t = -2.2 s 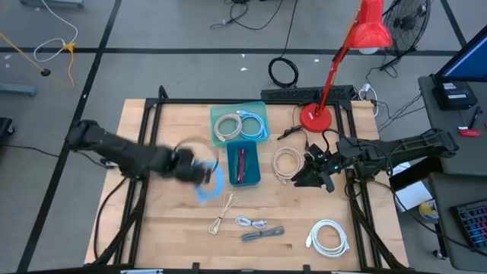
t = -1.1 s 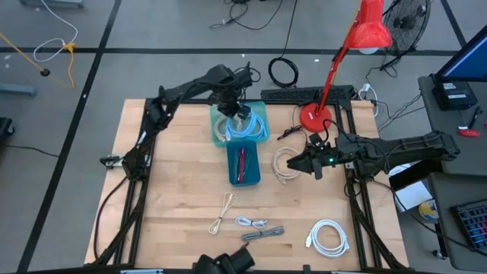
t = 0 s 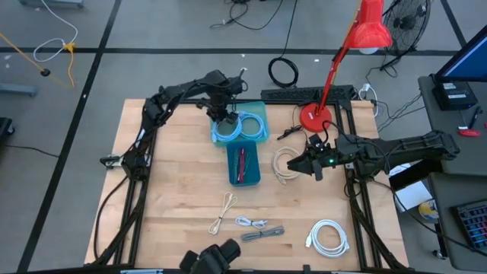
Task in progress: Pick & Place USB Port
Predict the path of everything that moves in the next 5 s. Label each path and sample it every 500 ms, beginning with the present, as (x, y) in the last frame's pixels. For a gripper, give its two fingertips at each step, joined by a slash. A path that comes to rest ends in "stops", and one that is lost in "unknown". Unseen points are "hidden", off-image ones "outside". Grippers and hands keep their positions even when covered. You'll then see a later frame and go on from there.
robot's left gripper: (214, 123)/(216, 124) (210, 120)/(212, 120) (208, 120)/(213, 123) (211, 106)/(216, 109) (236, 119)/(240, 124) (263, 152)/(265, 159) (259, 161)/(263, 167) (248, 161)/(251, 167) (212, 191)/(216, 197) (217, 203)/(222, 208) (216, 206)/(223, 214)
robot's right gripper: (288, 167)/(287, 164) (288, 167)/(287, 164) (288, 167)/(287, 164) (288, 167)/(287, 164) (288, 167)/(287, 164) (296, 175)/(297, 171) (304, 174)/(308, 170) (301, 177)/(304, 175) (299, 180)/(302, 179) (303, 191)/(305, 189) (303, 195)/(305, 192)

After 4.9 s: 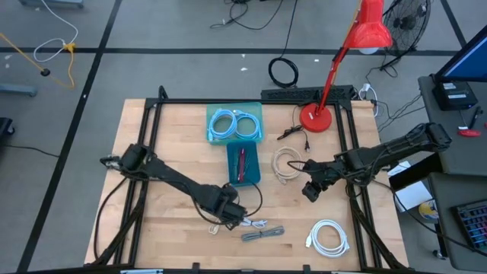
cream bundled cable: (223, 212) (222, 212) (241, 184) (247, 171) (246, 168) stops
robot's left gripper: (218, 206)/(225, 213) (219, 215)/(221, 218) (251, 199)/(251, 200) (252, 160)/(252, 160) (247, 173)/(247, 173) (248, 166)/(248, 166) (247, 163)/(250, 163) (249, 160)/(256, 164) (254, 193)/(258, 201) (252, 210)/(255, 219) (254, 215)/(255, 224)

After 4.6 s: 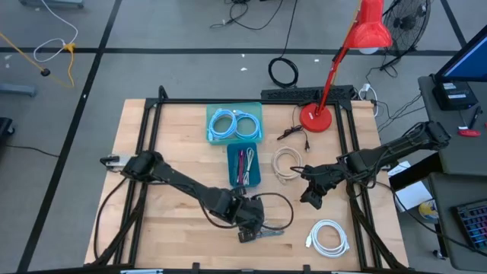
robot's left gripper: (252, 211)/(254, 221) (255, 215)/(256, 225) (252, 218)/(253, 227) (250, 221)/(251, 230) (252, 218)/(252, 222) (254, 218)/(254, 218) (260, 222)/(262, 231) (255, 210)/(256, 221) (255, 208)/(256, 218) (254, 212)/(255, 218) (252, 215)/(253, 219)

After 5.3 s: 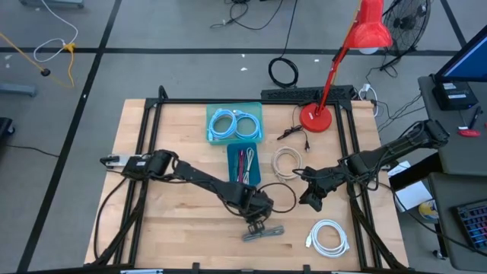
small white bundled cable: (256, 221) (251, 200) (247, 179) (245, 170) (247, 169) (248, 169) (249, 168) (251, 167) stops
robot's left gripper: (255, 217)/(256, 218) (276, 204)/(276, 205) (260, 166)/(261, 167) (248, 163)/(249, 164) (252, 169)/(253, 169) (254, 166)/(255, 166) (256, 169)/(257, 169) (253, 169)/(260, 169) (254, 152)/(259, 154) (249, 168)/(253, 171) (237, 180)/(240, 185)
robot's right gripper: (300, 203)/(300, 200) (300, 203)/(301, 200) (300, 203)/(300, 200) (299, 202)/(300, 199) (299, 202)/(300, 199) (299, 202)/(300, 199) (299, 202)/(300, 199) (299, 202)/(300, 199) (299, 202)/(300, 199) (290, 181)/(293, 178) (297, 161)/(304, 157)

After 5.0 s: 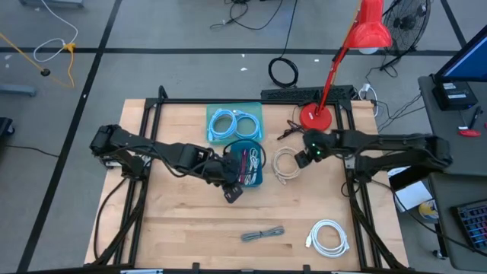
beige coiled cable: (287, 164) (287, 164) (287, 164) (285, 174) (272, 155) (258, 138) (249, 130) (248, 123) (245, 122) (241, 124) (243, 121)
robot's left gripper: (237, 180)/(240, 185) (235, 182)/(238, 187) (234, 186)/(237, 191) (234, 184)/(237, 189) (232, 183)/(235, 189) (220, 179)/(224, 183) (219, 178)/(223, 183) (217, 179)/(221, 184) (217, 179)/(222, 183) (217, 184)/(222, 188) (215, 188)/(220, 192)
robot's right gripper: (297, 161)/(304, 157) (291, 170)/(302, 165) (294, 165)/(303, 162) (294, 169)/(294, 169) (283, 152)/(283, 152) (270, 131)/(270, 131) (258, 126)/(258, 126) (257, 122)/(258, 122) (261, 115)/(261, 115) (249, 124)/(249, 124) (257, 119)/(257, 119)

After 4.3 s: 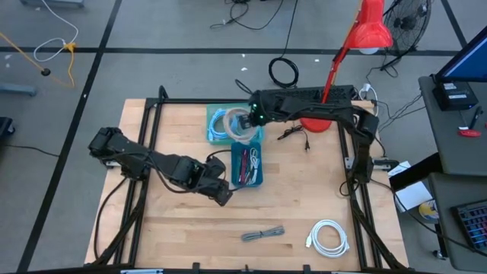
beige coiled cable: (240, 125) (242, 122) (245, 119) (247, 117) (246, 121) (243, 126) stops
robot's left gripper: (218, 181)/(223, 185) (215, 188)/(220, 193) (215, 188)/(220, 192) (214, 189)/(218, 194) (211, 188)/(216, 192) (212, 187)/(216, 191) (212, 186)/(217, 190) (214, 176)/(219, 180) (213, 178)/(218, 182) (209, 183)/(214, 187) (208, 185)/(213, 189)
robot's right gripper: (251, 122)/(251, 122) (255, 121)/(256, 121) (254, 117)/(254, 117) (260, 114)/(261, 114) (258, 118)/(259, 118) (254, 128)/(256, 128) (256, 119)/(260, 118) (246, 116)/(248, 116) (238, 124)/(238, 124) (236, 121)/(236, 121) (232, 124)/(232, 124)

